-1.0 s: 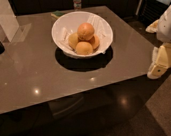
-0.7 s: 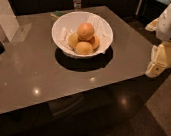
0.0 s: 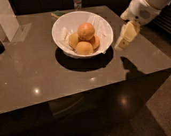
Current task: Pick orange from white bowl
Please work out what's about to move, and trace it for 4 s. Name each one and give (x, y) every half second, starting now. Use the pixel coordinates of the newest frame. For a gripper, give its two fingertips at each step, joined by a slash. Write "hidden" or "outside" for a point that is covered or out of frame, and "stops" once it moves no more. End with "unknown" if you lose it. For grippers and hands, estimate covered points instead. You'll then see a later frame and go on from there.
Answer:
orange: (86, 32) (86, 32) (86, 32) (86, 32) (86, 32) (85, 32) (85, 31) (86, 29) (86, 27)
robot gripper: (118, 49)/(121, 17) (101, 42)/(105, 15) (92, 41)/(96, 17) (87, 43)/(91, 21) (84, 44)/(88, 23) (83, 42)/(86, 25) (83, 40)/(87, 25) (84, 39)/(87, 23) (85, 37)/(88, 22)

